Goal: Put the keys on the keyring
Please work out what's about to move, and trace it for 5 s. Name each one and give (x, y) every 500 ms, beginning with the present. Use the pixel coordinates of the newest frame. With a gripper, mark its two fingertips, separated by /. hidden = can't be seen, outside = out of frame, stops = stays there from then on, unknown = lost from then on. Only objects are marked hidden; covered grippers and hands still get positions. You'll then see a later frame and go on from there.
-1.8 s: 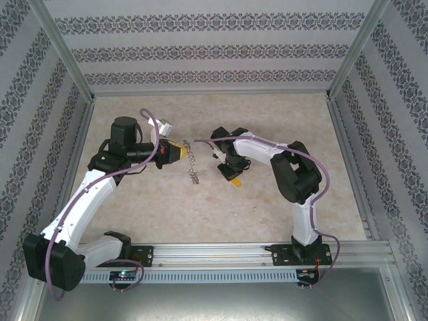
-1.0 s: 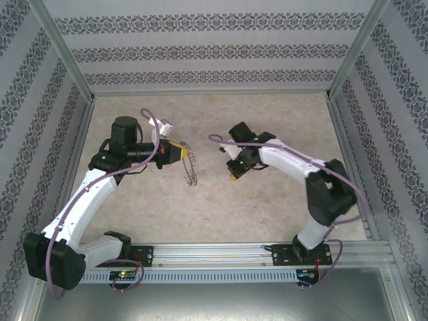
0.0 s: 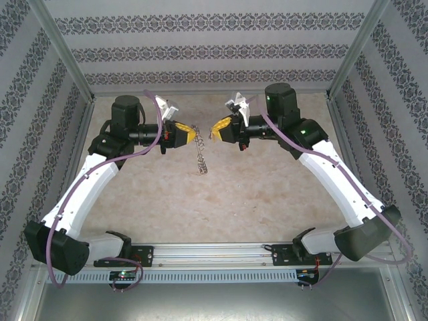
robot's right gripper: (213, 131)/(213, 131) (207, 132)/(207, 132) (203, 135)/(203, 135) (203, 131)/(203, 131) (203, 129)/(203, 129) (203, 129)/(203, 129) (205, 128)/(205, 127) (209, 124)/(209, 124) (213, 118)/(213, 117) (211, 124)/(212, 123) (205, 128)/(205, 128)

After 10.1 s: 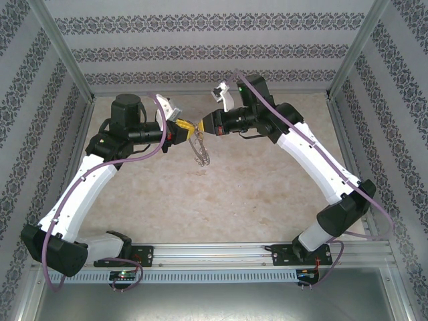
robot's left gripper: (194, 130)/(194, 130) (194, 131)/(194, 131) (193, 132)/(193, 132) (193, 131)/(193, 131) (193, 131)/(193, 131) (194, 130)/(194, 130) (197, 122)/(197, 122) (198, 118)/(198, 118) stops
robot's right gripper: (201, 126)/(202, 126) (201, 129)/(202, 129) (201, 131)/(201, 131) (200, 133)/(201, 133) (201, 132)/(203, 133) (207, 125)/(214, 122) (209, 122)/(215, 111) (206, 120)/(209, 111) (203, 116)/(205, 110) (203, 117)/(204, 112) (203, 117)/(203, 114)

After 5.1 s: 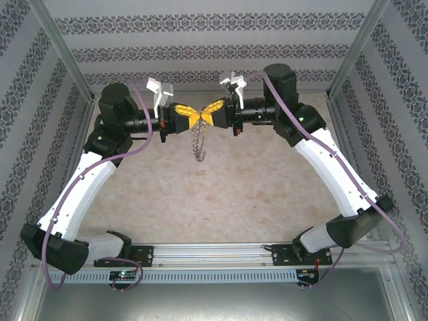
large metal keyring with small rings: (199, 135) (204, 133) (209, 139) (210, 144) (208, 145) (210, 148) (211, 147) (211, 146) (210, 145) (210, 144) (209, 142)
key with yellow tag: (204, 126) (207, 126) (211, 133) (214, 137) (213, 139) (213, 140) (214, 139) (214, 138) (214, 136) (214, 135) (213, 133)
robot's left gripper: (199, 116)/(199, 116) (196, 115)/(197, 120) (197, 123)/(200, 133) (205, 128)/(208, 136) (207, 130)/(208, 135) (208, 133)/(208, 133) (207, 132)/(207, 132) (208, 129)/(208, 129) (208, 129)/(208, 129) (207, 127)/(207, 127) (207, 124)/(207, 124)
robot's right gripper: (203, 116)/(203, 115) (207, 118)/(207, 118) (211, 131)/(211, 130) (212, 132)/(212, 131) (211, 133)/(211, 133) (211, 134)/(211, 133) (215, 134)/(217, 125) (214, 132)/(216, 126) (216, 131)/(217, 129) (217, 129)/(217, 129) (213, 127)/(213, 127)

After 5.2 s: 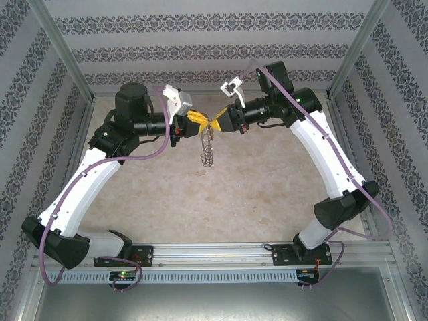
key with yellow tag: (212, 132) (212, 132) (212, 131) (211, 131) (210, 137) (211, 140) (212, 144) (213, 144) (211, 136) (209, 128) (207, 126)
robot's left gripper: (207, 123)/(207, 123) (205, 119)/(205, 119) (205, 119)/(205, 119) (205, 118)/(205, 118) (202, 115)/(203, 120) (203, 126)/(204, 132) (206, 134)/(207, 140) (208, 138)/(208, 138) (205, 131)/(205, 131) (203, 118)/(203, 118) (202, 116)/(202, 116)
robot's right gripper: (211, 126)/(212, 125) (213, 126)/(216, 119) (211, 122)/(213, 117) (210, 121)/(210, 120) (208, 127)/(208, 127) (214, 136)/(214, 135) (213, 137)/(213, 136) (212, 138)/(212, 137) (215, 135)/(216, 129) (211, 123)/(213, 117) (208, 120)/(209, 116)

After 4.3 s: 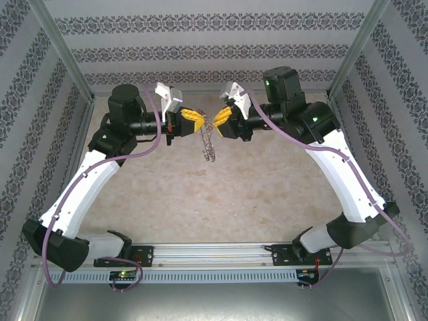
large metal keyring with small rings: (207, 136) (205, 136) (203, 135) (203, 132) (207, 133) (205, 135) (203, 136) (204, 140) (208, 143) (212, 146) (212, 146)
key with yellow tag: (209, 128) (208, 127) (207, 125) (206, 122) (208, 123) (207, 125) (207, 127) (209, 130) (212, 134) (216, 137) (216, 137)
robot's left gripper: (203, 120)/(203, 120) (203, 117)/(203, 117) (202, 115)/(202, 115) (202, 114)/(202, 114) (203, 116)/(203, 116) (203, 116)/(203, 116) (204, 116)/(204, 116) (205, 115)/(206, 119) (210, 122)/(210, 127) (210, 129)/(210, 130) (211, 129)/(211, 129)
robot's right gripper: (214, 127)/(216, 121) (209, 121)/(210, 116) (207, 120)/(208, 115) (205, 117)/(207, 112) (207, 114)/(208, 109) (206, 116)/(206, 113) (205, 117)/(206, 116) (208, 119)/(208, 118) (211, 127)/(212, 127) (212, 132)/(212, 131) (215, 131)/(217, 122)

